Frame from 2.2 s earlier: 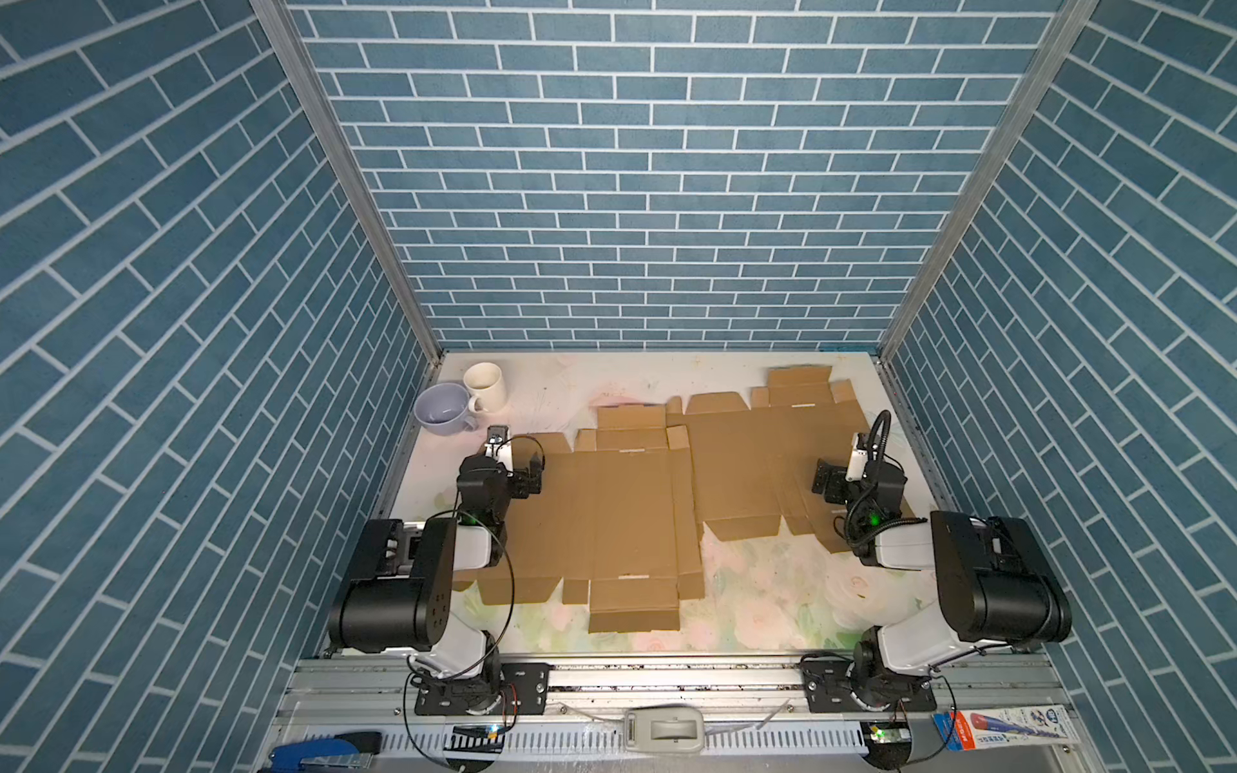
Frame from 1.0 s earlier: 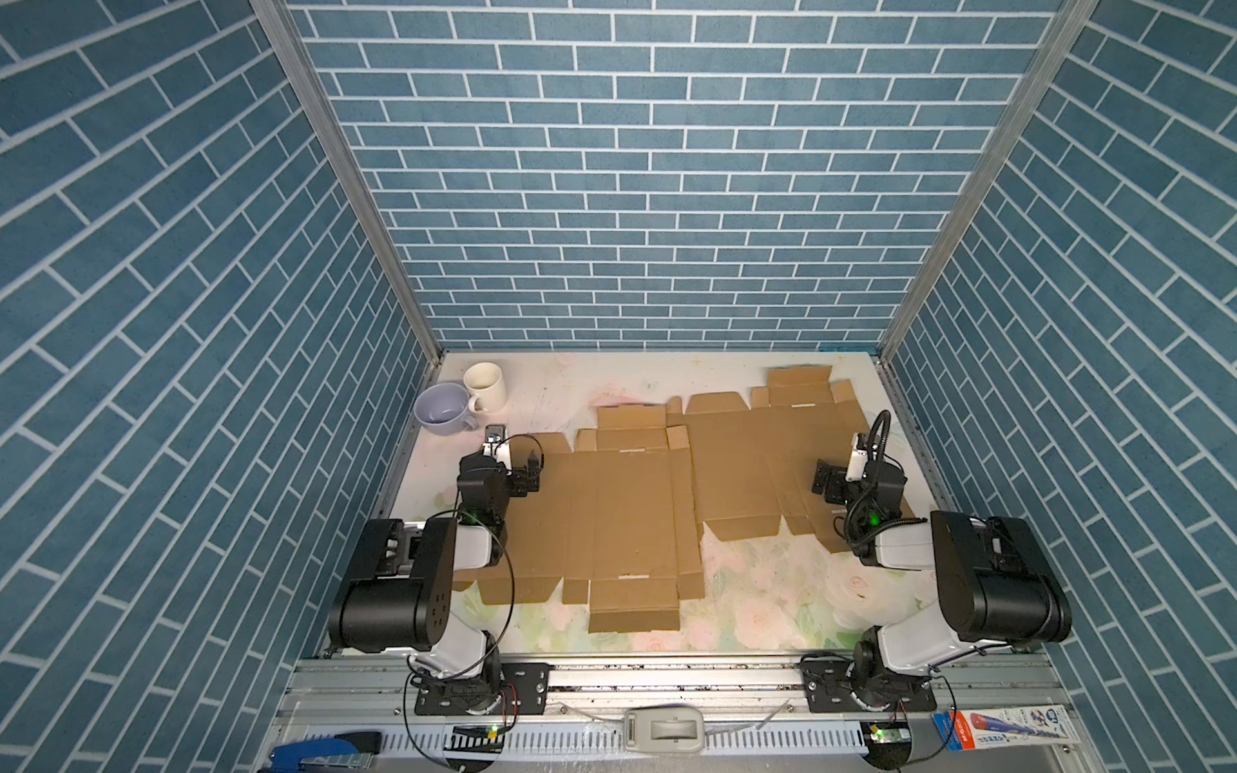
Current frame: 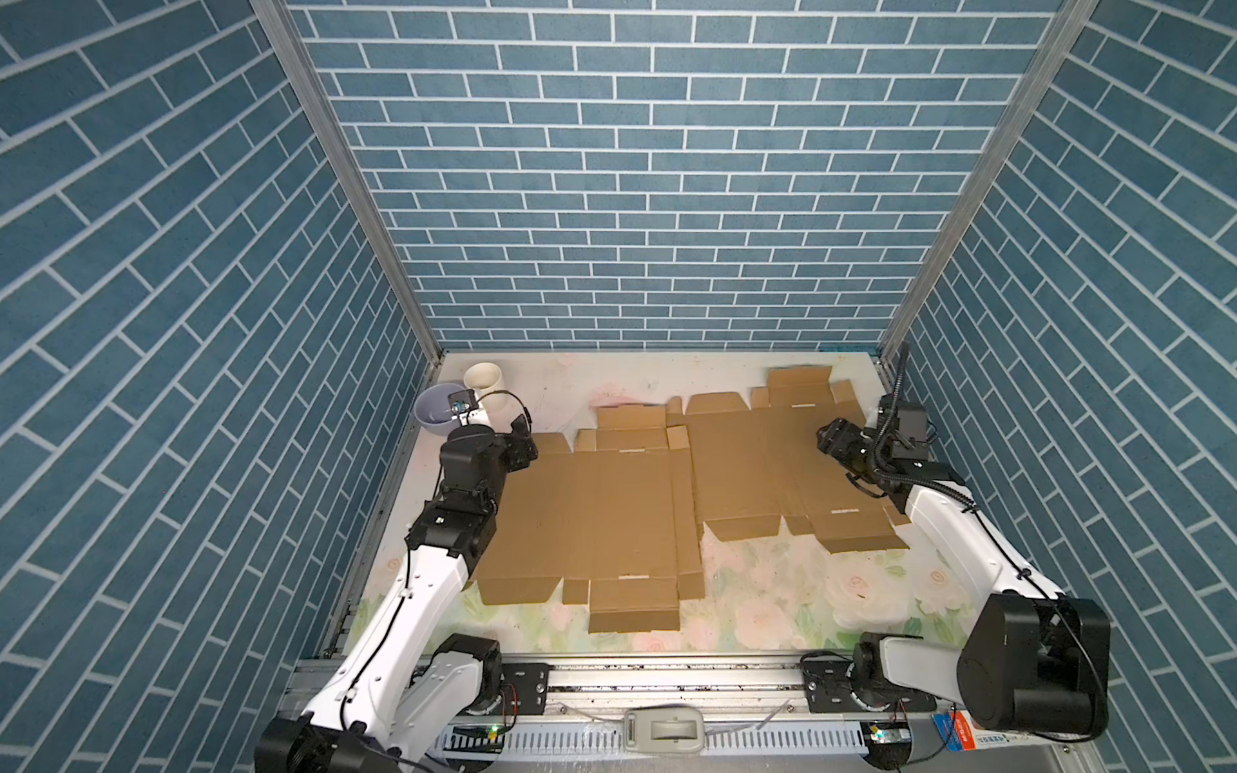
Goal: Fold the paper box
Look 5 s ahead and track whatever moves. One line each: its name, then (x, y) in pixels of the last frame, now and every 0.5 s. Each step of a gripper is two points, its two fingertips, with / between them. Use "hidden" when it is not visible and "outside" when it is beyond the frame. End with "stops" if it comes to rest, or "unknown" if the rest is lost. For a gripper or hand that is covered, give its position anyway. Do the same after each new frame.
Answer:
brown cardboard box: (591, 516) (591, 516) (591, 516) (596, 516) (599, 516) (603, 514) (613, 509) (672, 474) (694, 474) (696, 484) (695, 489)
robot's left gripper: (483, 429)/(524, 419) (588, 477)/(615, 474) (600, 506)/(618, 503) (606, 503)/(621, 500) (610, 505)/(624, 501) (613, 504)/(627, 501) (613, 507)/(627, 504) (602, 455)/(618, 454) (597, 472)/(613, 470) (563, 437)/(584, 429) (589, 390)/(617, 378)
robot's right gripper: (818, 432)/(845, 451) (708, 501)/(728, 511) (685, 499)/(705, 510) (674, 485)/(688, 493) (675, 482)/(683, 487) (675, 483)/(686, 488) (689, 490)/(691, 491) (738, 416)/(739, 416) (729, 392)/(729, 391) (724, 414)/(724, 414) (714, 415)/(714, 415)

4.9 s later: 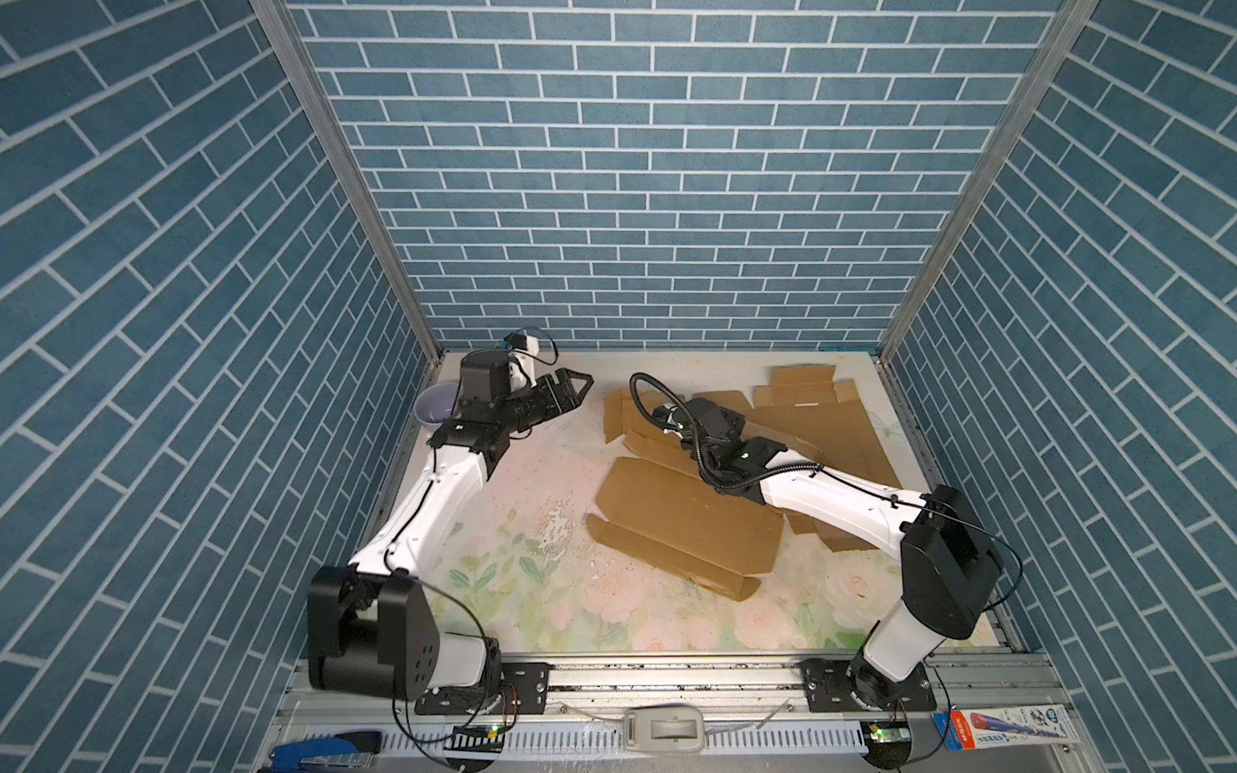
robot's left gripper: (566, 393)/(593, 380) (616, 387)/(645, 380) (629, 404)/(655, 400) (613, 399)/(635, 395) (570, 395)/(590, 390) (590, 427)/(608, 427) (565, 415)/(580, 415) (580, 415)/(599, 416) (609, 445)/(628, 449) (610, 449)/(630, 452) (609, 457)/(629, 464)

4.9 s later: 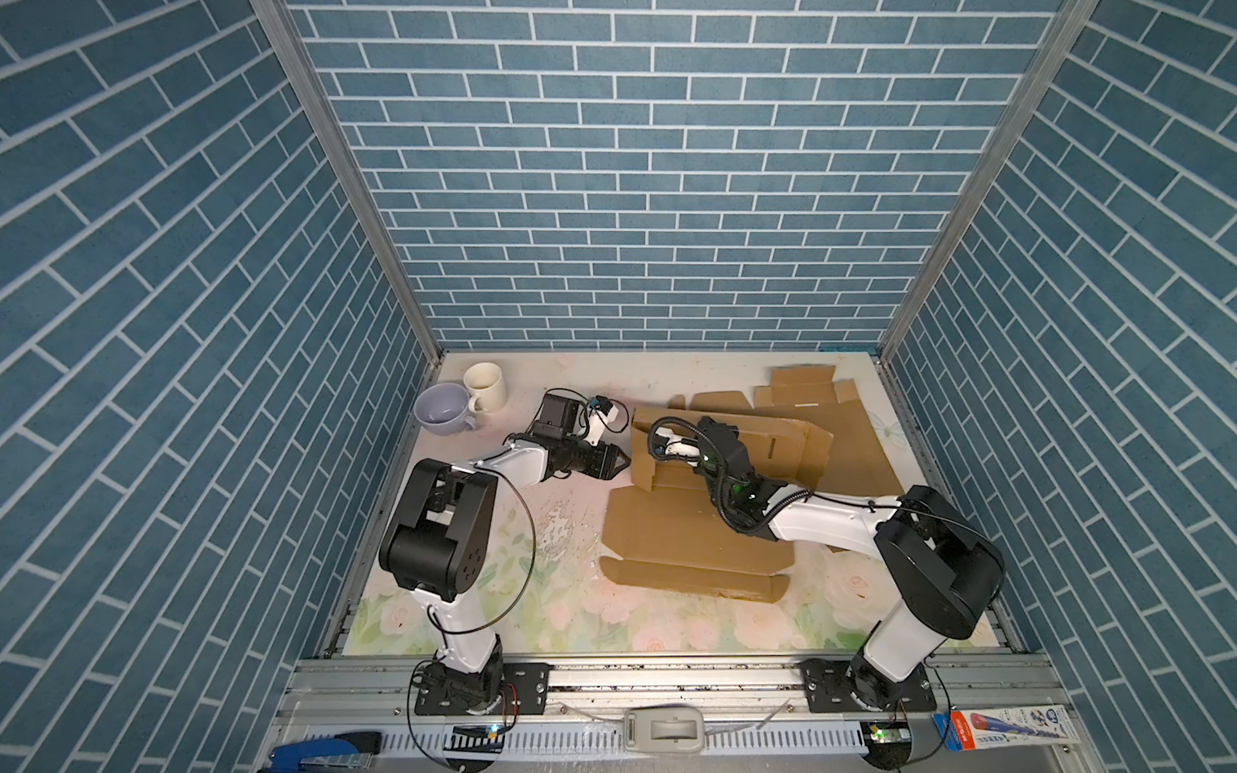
robot's right gripper: (705, 419)/(705, 419) (704, 420)/(704, 419) (704, 420)/(705, 420) (704, 422)/(704, 422) (702, 427)/(704, 423) (704, 442)/(726, 417) (739, 406)/(760, 408) (740, 415)/(766, 423) (739, 428)/(772, 439) (750, 414)/(773, 426) (817, 407)/(836, 414)

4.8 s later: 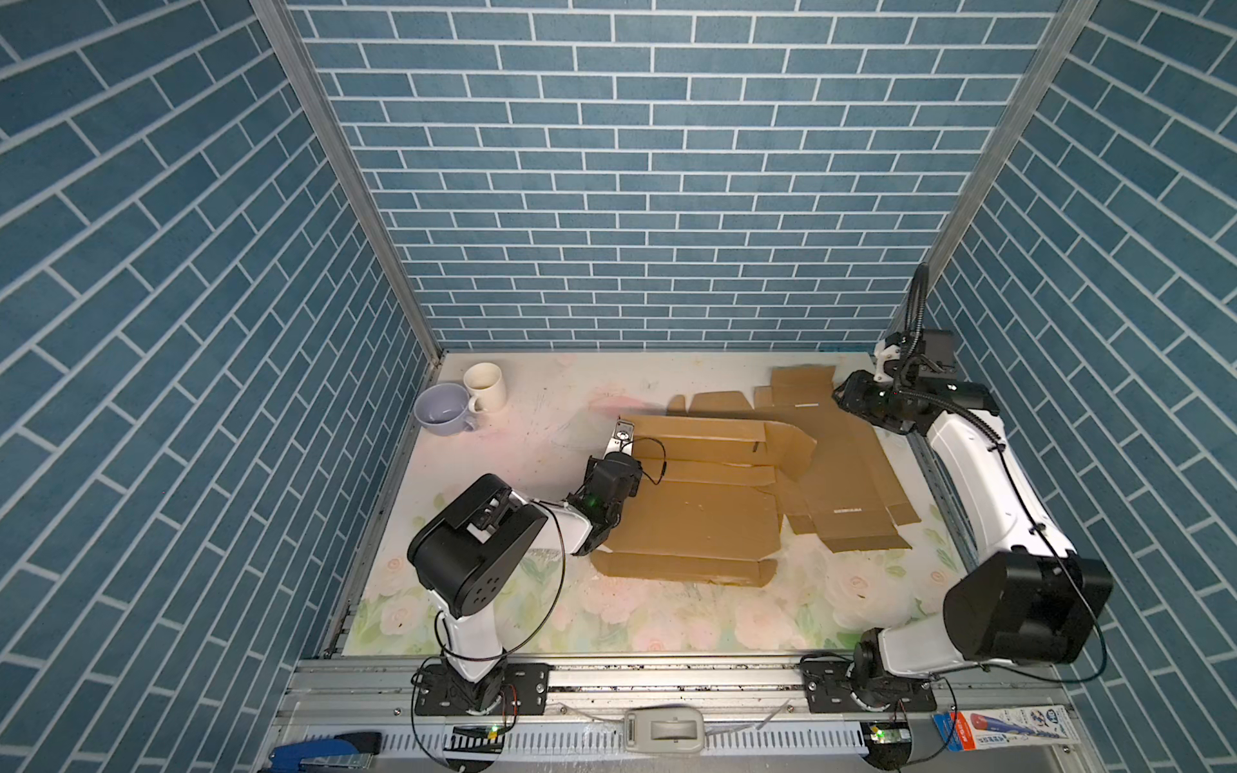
brown cardboard box: (696, 499) (695, 496) (692, 495) (686, 494) (687, 491) (688, 487) (688, 485) (687, 486) (686, 487) (673, 497) (651, 510)
robot's right gripper: (833, 394)/(852, 403) (792, 428)/(806, 432) (779, 443)/(789, 445) (765, 458)/(776, 459) (755, 461)/(770, 459) (754, 458)/(770, 455) (747, 432)/(758, 430) (755, 423)/(755, 423) (753, 423)/(754, 423) (754, 442)/(755, 442) (724, 481)/(744, 484)

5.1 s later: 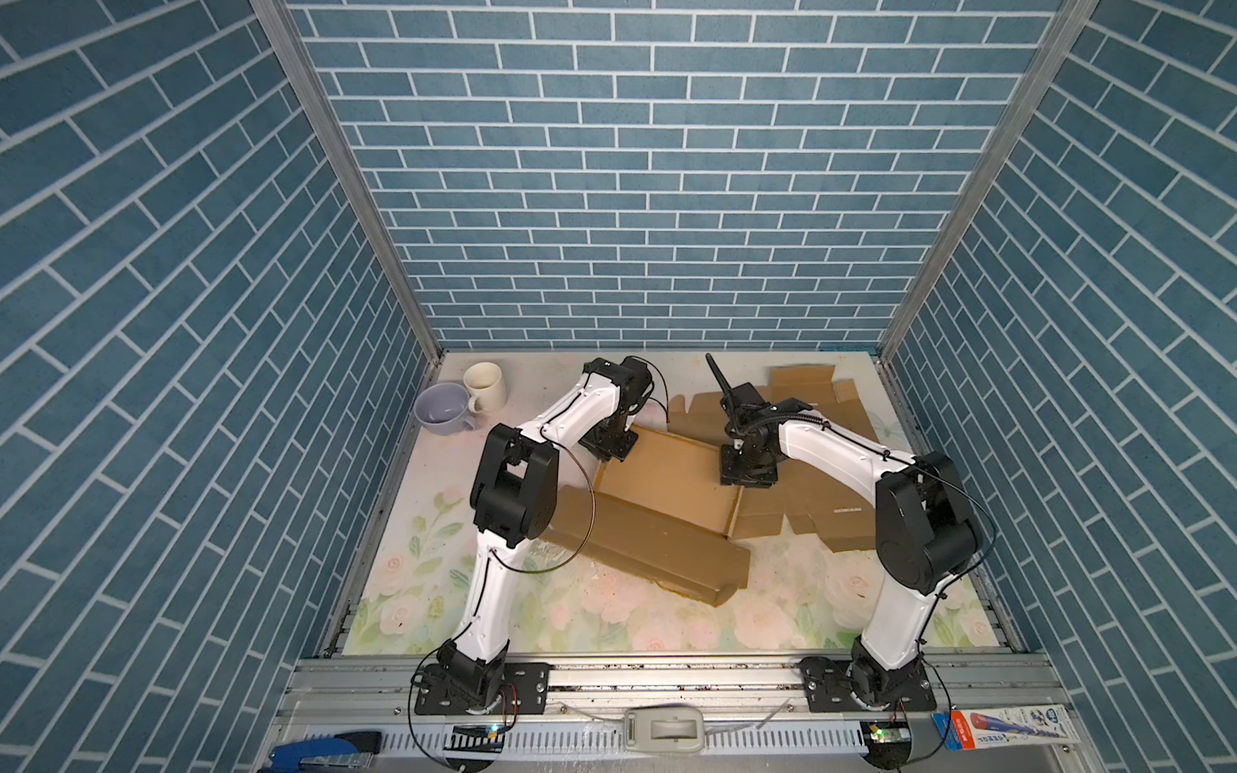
brown cardboard box: (647, 512) (650, 509) (653, 506) (655, 502) (644, 469) (652, 449) (661, 437) (661, 437) (661, 434) stops
robot's left gripper: (603, 460)/(604, 461) (601, 464)/(603, 465) (604, 460)/(606, 461) (609, 433)/(624, 442) (598, 353)/(622, 363) (588, 340)/(615, 350) (554, 368)/(584, 372) (518, 412)/(546, 409) (521, 473)/(547, 467) (524, 470)/(550, 464) (525, 455)/(554, 452)
robot's right gripper: (723, 481)/(746, 484) (726, 464)/(755, 460) (693, 463)/(716, 455) (692, 464)/(705, 461) (700, 470)/(702, 471) (712, 482)/(713, 483) (701, 475)/(713, 491) (734, 416)/(757, 424) (712, 421)/(736, 414) (718, 427)/(724, 425) (747, 457)/(752, 456)

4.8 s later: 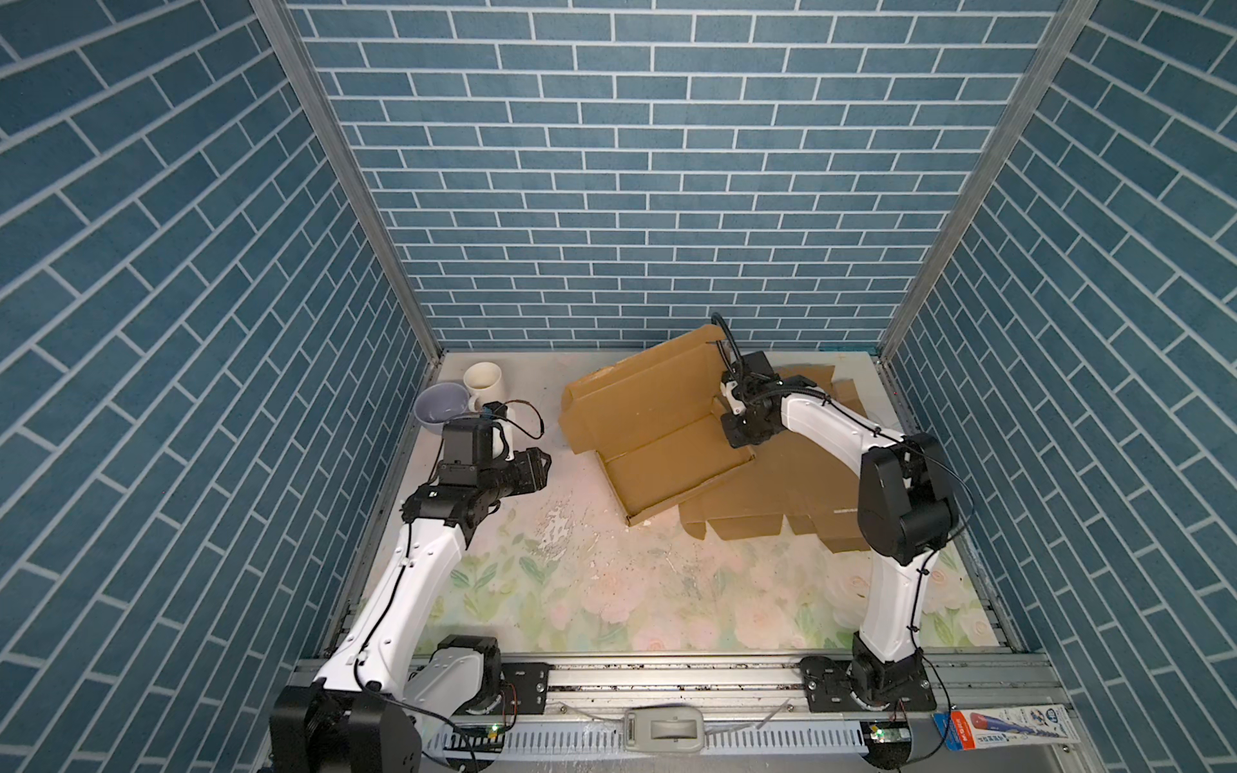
brown cardboard box: (661, 423) (667, 430) (673, 437) (672, 438) (671, 440) (675, 428) (682, 427) (686, 436) (689, 444) (693, 453) (697, 460)
robot's left gripper: (523, 464)/(550, 460) (538, 442)/(566, 443) (556, 435)/(582, 441) (573, 428)/(594, 434) (588, 423)/(592, 424) (598, 399)/(598, 399) (614, 403)/(614, 404) (623, 408)/(623, 408) (631, 414)/(631, 415) (630, 434)/(630, 434) (630, 440)/(631, 440)
robot's right gripper: (735, 436)/(739, 435) (743, 463)/(763, 462) (766, 399)/(790, 395) (737, 384)/(751, 372) (737, 386)/(738, 385) (745, 389)/(745, 389) (747, 396)/(747, 396) (755, 408)/(756, 408) (762, 418)/(762, 418) (761, 426)/(761, 426) (755, 447)/(776, 443)

